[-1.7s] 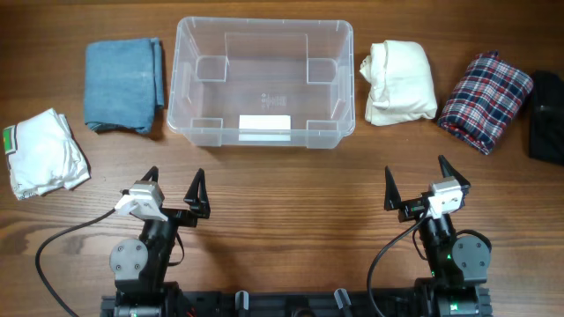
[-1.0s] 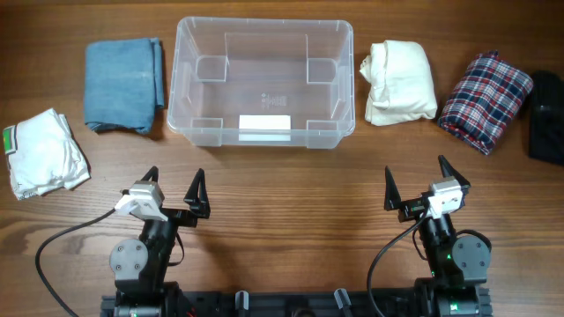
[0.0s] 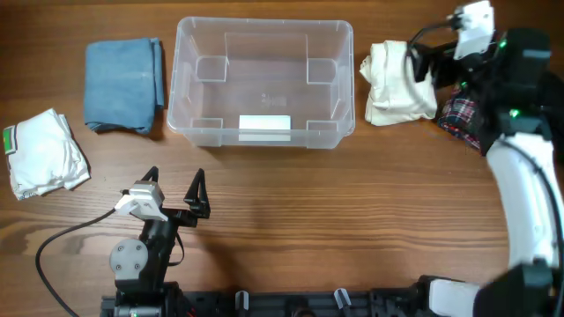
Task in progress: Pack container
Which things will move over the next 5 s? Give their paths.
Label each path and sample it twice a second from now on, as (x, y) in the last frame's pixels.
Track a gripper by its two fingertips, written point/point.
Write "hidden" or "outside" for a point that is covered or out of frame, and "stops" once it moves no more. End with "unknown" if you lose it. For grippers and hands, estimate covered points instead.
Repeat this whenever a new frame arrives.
cream folded cloth: (399, 83) (402, 77) (406, 72) (409, 66) (287, 57) (218, 59) (230, 76) (239, 85) (235, 85) (220, 86) (220, 86)
right gripper: (418, 79)/(414, 48) (419, 74)/(416, 52) (419, 69)/(418, 56) (420, 64)/(420, 60) (301, 62)/(299, 56) (231, 67)/(229, 60) (232, 78)/(230, 67) (243, 86)/(242, 66) (270, 94)/(271, 70) (288, 88)/(291, 69) (452, 92)/(456, 80)

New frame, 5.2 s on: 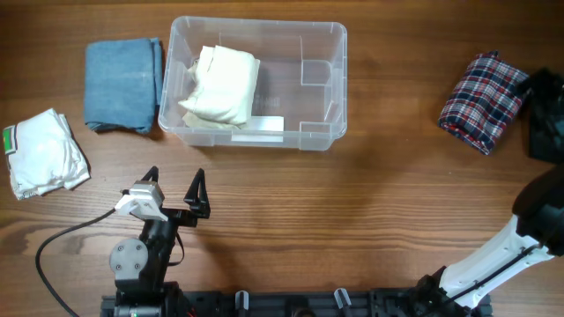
plaid folded cloth: (486, 101) (484, 98) (419, 62) (318, 49) (294, 71) (285, 84) (287, 88) stops
black rolled garment: (549, 117) (549, 117) (549, 117) (549, 117) (549, 117) (549, 117) (549, 117) (549, 117) (549, 117) (520, 89) (471, 43)
right gripper: (518, 93)/(522, 85) (490, 111)/(495, 102) (427, 76)/(429, 67) (328, 60)/(329, 52) (295, 81)/(297, 73) (275, 92)/(277, 80) (320, 93)/(325, 74) (450, 89)/(461, 66) (535, 104)/(541, 81) (518, 94)/(517, 76) (468, 53)/(469, 42)

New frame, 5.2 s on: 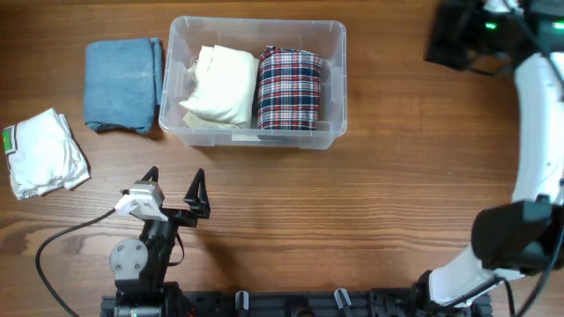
black rolled garment: (452, 25) (391, 47) (329, 69) (305, 77) stops
blue folded denim: (123, 85) (123, 85) (123, 85) (123, 85) (123, 85) (123, 85) (123, 85) (123, 85) (125, 83) (127, 68) (134, 41)
left gripper: (155, 166)/(201, 169) (155, 166)/(201, 169) (155, 166)/(201, 169) (155, 166)/(201, 169) (141, 140)/(187, 137) (116, 95)/(164, 83) (49, 46)/(76, 60) (78, 78)/(98, 86) (98, 82)/(110, 88) (102, 69)/(109, 72) (103, 16)/(109, 20)
right gripper: (448, 37)/(449, 28) (381, 58)/(380, 45) (314, 80)/(311, 62) (467, 12)/(472, 2) (521, 14)/(531, 3) stops

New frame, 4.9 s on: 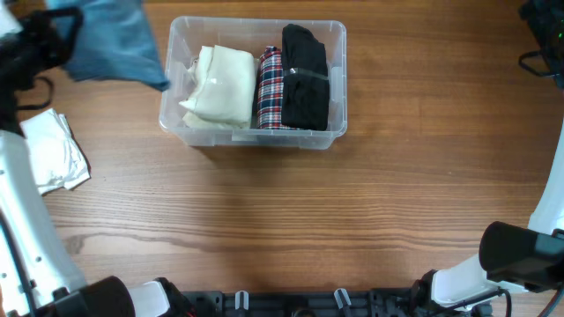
blue folded denim: (109, 38) (234, 53) (232, 69) (219, 80) stops
white folded shirt with green print: (45, 154) (45, 154) (45, 154) (45, 154) (45, 154) (45, 154) (45, 154) (62, 110) (80, 66) (141, 31) (168, 47)
left gripper: (74, 11)/(81, 16) (217, 33)/(222, 38) (219, 52)/(223, 57) (153, 25)/(165, 55) (126, 55)/(136, 80) (98, 85)/(108, 106) (70, 114)/(79, 132) (84, 81)/(93, 96) (98, 48)/(106, 61) (162, 25)/(169, 35) (187, 29)/(192, 45)

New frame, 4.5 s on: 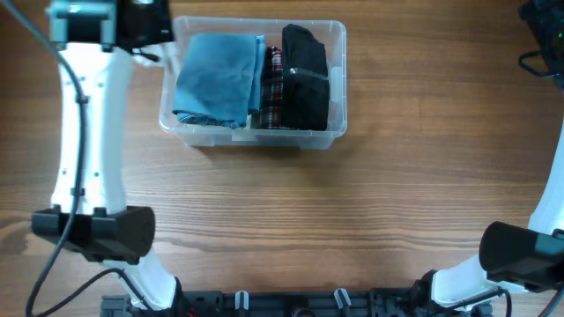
white folded shirt with green print: (141, 31) (168, 47) (195, 63) (213, 73) stops
left gripper: (162, 25)/(169, 35) (187, 29)/(192, 45) (211, 34)/(215, 56) (240, 51)/(241, 78) (233, 37)/(245, 48) (92, 123)/(162, 115) (94, 155)/(160, 146) (134, 166)/(182, 160) (143, 172)/(189, 166) stops
right gripper: (521, 13)/(531, 3) (521, 13)/(531, 3) (521, 13)/(531, 3) (521, 13)/(531, 3) (521, 13)/(531, 3) (521, 13)/(531, 3) (521, 13)/(531, 3) (521, 13)/(531, 3) (517, 12)/(528, 2) (506, 9)/(518, 1) (464, 52)/(521, 54)

